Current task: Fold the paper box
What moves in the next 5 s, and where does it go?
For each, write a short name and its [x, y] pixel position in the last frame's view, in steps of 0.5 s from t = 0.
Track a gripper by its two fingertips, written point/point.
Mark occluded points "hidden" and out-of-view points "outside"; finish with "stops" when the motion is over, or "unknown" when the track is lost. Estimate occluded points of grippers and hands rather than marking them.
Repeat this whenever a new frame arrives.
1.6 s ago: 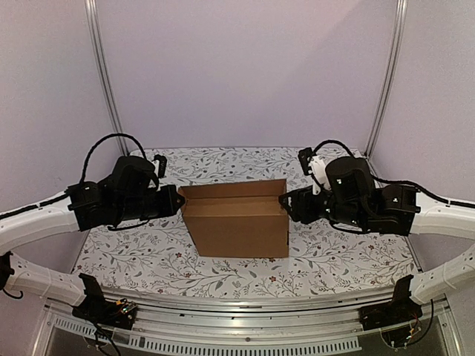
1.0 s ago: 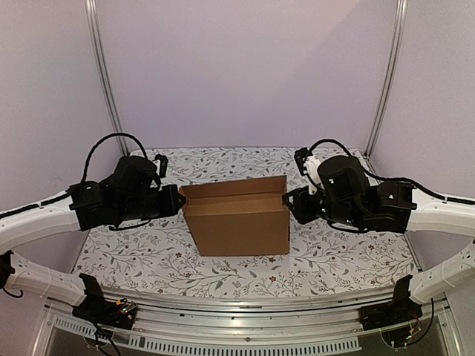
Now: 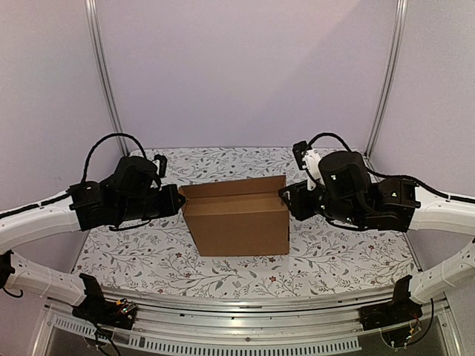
robot's right gripper: [279, 193]/[291, 189] [278, 191]/[285, 189] [282, 191]/[288, 189] [286, 194]/[291, 192] [286, 195]/[290, 194] [285, 196]/[286, 195] [285, 196]/[286, 196] [285, 199]/[285, 199] [284, 204]/[284, 204] [285, 205]/[285, 205] [286, 207]/[286, 207]

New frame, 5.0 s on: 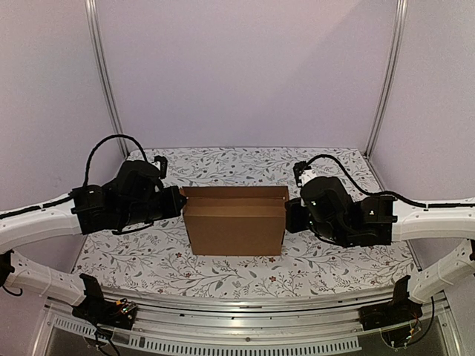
robot's left gripper: [185, 202]/[186, 202] [186, 202]/[186, 202] [187, 202]/[187, 202] [188, 202]/[189, 202] [190, 202]/[190, 202] [191, 202]/[191, 202] [192, 202]/[192, 202] [192, 202]/[192, 202] [192, 203]/[192, 203] [193, 207]/[193, 207] [193, 210]/[193, 210]
robot's right gripper: [286, 207]/[286, 207] [287, 208]/[287, 208] [289, 208]/[289, 208] [290, 208]/[291, 208] [292, 208]/[293, 208] [293, 208]/[294, 208] [295, 209]/[296, 209] [296, 209]/[296, 209] [294, 212]/[294, 212] [293, 217]/[294, 217] [292, 224]/[292, 224]

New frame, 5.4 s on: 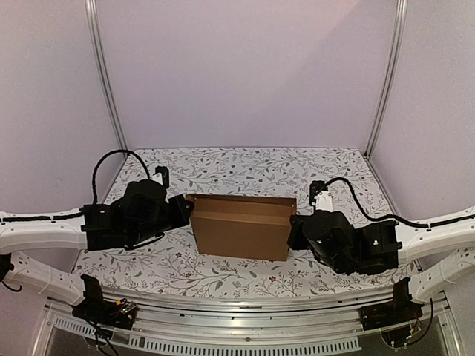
brown cardboard box: [243, 226] [246, 228] [248, 228] [250, 228] stops
robot's left gripper: [193, 210]/[193, 210] [197, 211]/[197, 211] [200, 213]/[200, 213] stops
robot's right gripper: [291, 225]/[291, 225] [288, 230]/[299, 228] [308, 235]/[323, 229] [309, 210]/[331, 201] [289, 211]/[321, 198] [296, 212]/[311, 207] [297, 215]/[305, 213] [303, 212]/[303, 212] [303, 210]/[304, 210] [297, 212]/[303, 212] [299, 211]/[307, 210]

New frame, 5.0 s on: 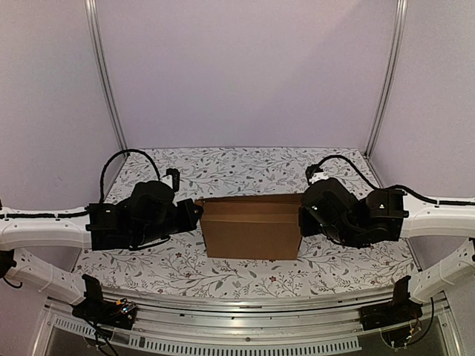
robot's left gripper: [202, 215]/[202, 215] [202, 215]/[202, 215] [202, 215]/[202, 215] [202, 215]/[202, 215] [202, 215]/[202, 215] [202, 214]/[203, 214] [198, 216]/[209, 214] [196, 218]/[212, 217] [181, 223]/[203, 225] [177, 190]/[185, 191] [203, 190]/[203, 190]
robot's right gripper: [299, 210]/[308, 209] [305, 202]/[307, 201] [305, 203]/[305, 203] [304, 214]/[305, 214] [304, 209]/[320, 205] [287, 175]/[290, 174] [257, 185]/[257, 185] [253, 193]/[253, 193] [255, 197]/[256, 197] stops

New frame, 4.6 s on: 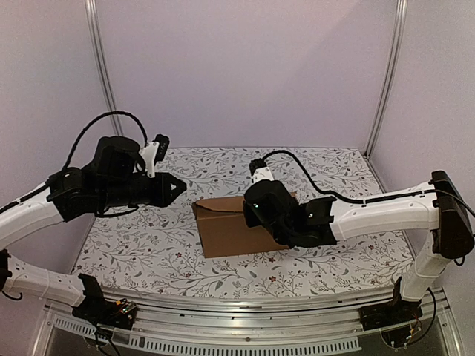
robot's left gripper: [182, 186]/[185, 186] [207, 200]/[207, 200] [203, 208]/[203, 208] [210, 213]/[210, 213] [208, 213]/[208, 213] [208, 211]/[208, 211] [208, 211]/[208, 211] [208, 211]/[208, 211] [208, 210]/[208, 210] [209, 210]/[209, 210] [209, 207]/[211, 207]
robot's right gripper: [253, 197]/[254, 197] [253, 197]/[253, 197] [251, 198]/[252, 198] [252, 198]/[252, 197] [252, 197]/[252, 197] [292, 172]/[292, 172] [301, 188]/[302, 188] [296, 203]/[297, 203] [301, 202]/[302, 201] [289, 203]/[289, 202] [289, 201]/[290, 201]

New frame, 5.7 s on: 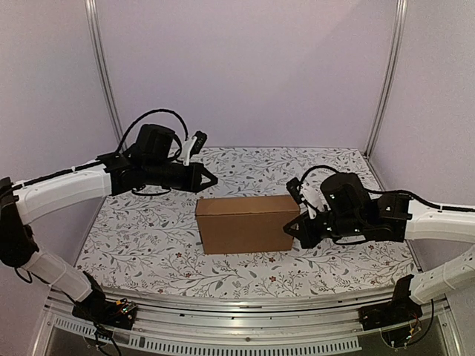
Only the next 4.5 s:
brown cardboard box: [247, 223] [247, 225] [238, 220] [235, 215] [233, 212] [233, 212] [233, 213] [241, 220] [245, 225] [245, 225]
robot's left gripper: [215, 180]/[216, 180] [219, 198]/[219, 198] [212, 209]/[212, 209] [218, 211]/[218, 211] [218, 200]/[219, 200] [222, 197]/[223, 197] [229, 200]/[229, 200] [215, 201]/[216, 201] [189, 196]/[197, 197] [155, 171]/[184, 175]
robot's right gripper: [284, 229]/[285, 228] [288, 227]/[289, 227] [264, 205]/[264, 204] [248, 203]/[248, 203] [261, 214]/[261, 214] [245, 227]/[245, 227] [235, 226]/[236, 226] [268, 220]/[268, 220] [295, 211]/[303, 210] [319, 181]/[348, 179]

